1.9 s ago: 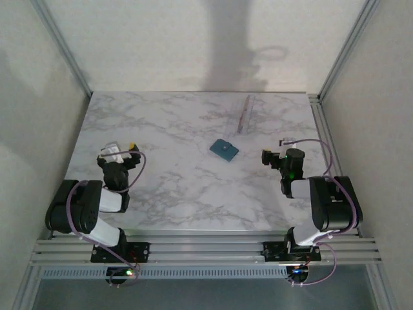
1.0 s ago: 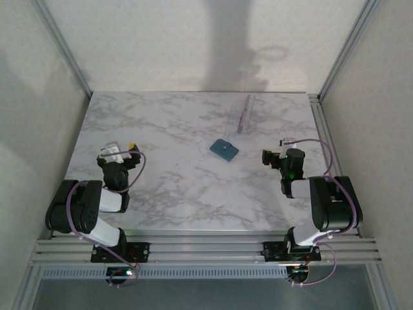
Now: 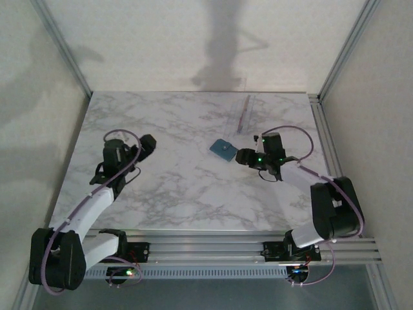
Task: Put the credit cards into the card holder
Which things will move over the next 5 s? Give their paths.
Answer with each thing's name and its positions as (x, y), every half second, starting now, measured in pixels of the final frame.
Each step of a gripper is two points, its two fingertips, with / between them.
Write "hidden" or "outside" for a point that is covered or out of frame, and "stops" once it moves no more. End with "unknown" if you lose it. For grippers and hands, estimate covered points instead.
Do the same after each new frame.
teal card holder wallet: (224, 150) (224, 150) (222, 149) (220, 147) (215, 145) (197, 160) (181, 177) (179, 180) (179, 180) (182, 182) (185, 184)
robot's left gripper: (136, 150)/(151, 138) (151, 157)/(167, 149) (154, 164)/(169, 155) (155, 166)/(171, 158) (158, 167)/(174, 159) (165, 166)/(179, 157) (161, 173)/(175, 164) (160, 184)/(168, 179) (165, 181)/(168, 179) (175, 176)/(178, 174) (176, 180)/(181, 178)
robot's right gripper: (237, 157)/(247, 160) (228, 155)/(233, 159) (226, 154)/(230, 157) (224, 154)/(227, 157) (221, 152)/(222, 152) (207, 162)/(207, 162) (187, 177)/(195, 180) (186, 174)/(192, 174) (186, 184)/(190, 184) (186, 191)/(191, 191) (196, 181)/(203, 182)

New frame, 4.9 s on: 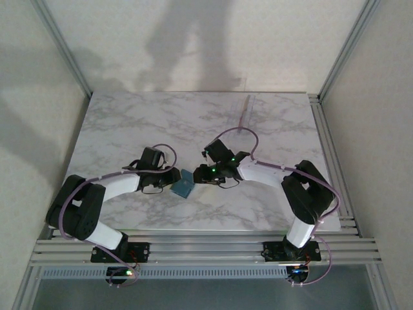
teal card holder wallet: (184, 183) (190, 185) (194, 186) (194, 186) (194, 186) (194, 186) (194, 186) (194, 186) (194, 186) (199, 183) (202, 185)
clear acrylic card stand: (240, 116) (240, 116) (240, 116) (240, 116) (239, 116) (230, 121) (220, 127) (214, 131) stops
red credit card: (241, 123) (241, 123) (241, 123) (241, 123) (240, 123) (233, 127) (225, 132) (220, 136) stops
tan credit card: (247, 104) (247, 104) (247, 104) (247, 104) (241, 104) (228, 109) (217, 114) (208, 119) stops
robot's left gripper: (174, 179)/(179, 177) (182, 186)/(188, 184) (163, 164)/(175, 159) (164, 170)/(178, 165) (164, 172)/(177, 167) (165, 171)/(178, 166) (171, 177)/(183, 172) (180, 186)/(188, 183) (182, 190)/(189, 188) (191, 187)/(191, 187) (194, 187)/(194, 187)
robot's right gripper: (196, 180)/(203, 181) (217, 160)/(228, 162) (251, 127)/(257, 130) (246, 123)/(251, 124) (247, 126)/(249, 126) (245, 129)/(245, 129) (229, 136)/(231, 136) (234, 141)/(240, 141) (214, 179)/(220, 179) (201, 190)/(209, 189) (199, 185)/(208, 183)

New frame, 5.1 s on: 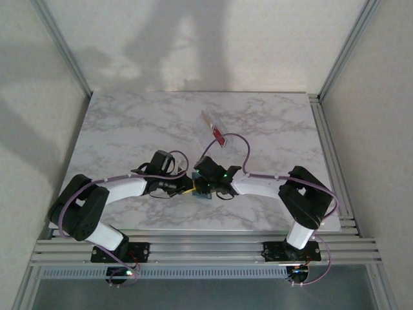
robot's left gripper: (195, 187)/(195, 187) (195, 187)/(195, 187) (187, 191)/(198, 186) (183, 188)/(195, 184) (186, 186)/(197, 182) (189, 187)/(199, 183) (192, 188)/(202, 183) (195, 187)/(204, 183) (197, 190)/(206, 185) (196, 189)/(204, 186) (189, 185)/(197, 182)
robot's right gripper: (200, 185)/(208, 183) (212, 181)/(212, 181) (206, 182)/(206, 182) (200, 178)/(200, 178) (201, 180)/(201, 180) (203, 177)/(203, 177) (203, 178)/(203, 178) (205, 178)/(205, 178) (206, 179)/(206, 179) (207, 179)/(207, 179) (217, 178)/(217, 178)

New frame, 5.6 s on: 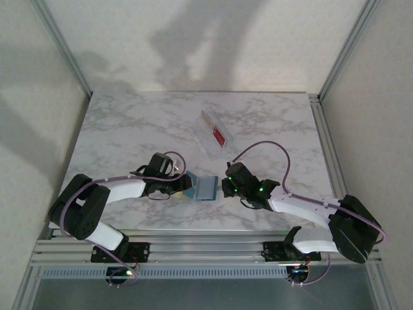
robot's left gripper: (183, 187)/(191, 184) (173, 188)/(184, 184) (171, 187)/(182, 182) (175, 181)/(180, 178) (179, 179)/(179, 179) (187, 180)/(187, 180) (182, 183)/(185, 182) (185, 182)/(187, 182) (188, 177)/(193, 175) (200, 158)/(202, 156) (195, 171)/(195, 171)
robot's right gripper: (225, 183)/(227, 183) (217, 176)/(227, 174) (195, 183)/(199, 183) (205, 188)/(206, 188) (212, 188)/(217, 188) (221, 185)/(228, 186) (222, 184)/(231, 184) (203, 179)/(211, 179) (202, 187)/(211, 187) (197, 186)/(211, 186) (196, 184)/(209, 185)

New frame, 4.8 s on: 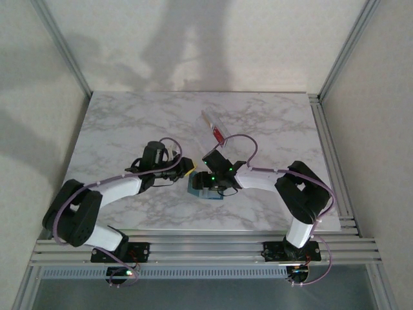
robot's left gripper: (195, 167)/(196, 166) (191, 180)/(191, 180) (188, 184)/(191, 182) (189, 187)/(193, 184) stops
robot's right gripper: (196, 185)/(210, 186) (195, 184)/(208, 185) (200, 169)/(215, 168) (214, 139)/(230, 131) (222, 137)/(235, 126) (225, 129)/(226, 128) (225, 135)/(225, 135) (224, 138)/(227, 136) (223, 136)/(233, 130) (227, 138)/(238, 129) (231, 135)/(239, 127)

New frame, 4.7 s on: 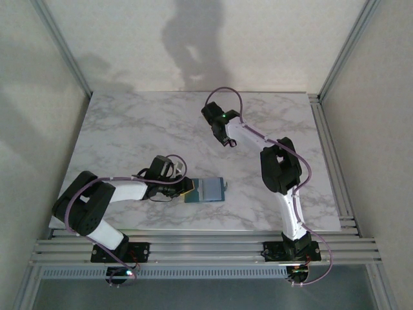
red credit card: (225, 136) hidden hidden hidden hidden (215, 165) (209, 169) (205, 170) (202, 175) (198, 187) (199, 189)
robot's left gripper: (190, 189)/(193, 188) (189, 190)/(193, 188) (189, 190)/(193, 188) (189, 190)/(193, 188) (188, 190)/(192, 188) (192, 178)/(197, 176) (197, 171)/(201, 169) (200, 170)/(201, 170) (196, 180)/(196, 180) (193, 192)/(193, 192) (198, 188)/(198, 188)
robot's right gripper: (229, 137)/(239, 128) (232, 133)/(237, 127) (230, 132)/(232, 131) (230, 135)/(230, 135) (228, 137)/(228, 137) (219, 165)/(219, 165) (214, 173)/(214, 173) (209, 172)/(209, 172) (212, 176)/(218, 178) (213, 188)/(215, 189) (214, 191)/(215, 191)

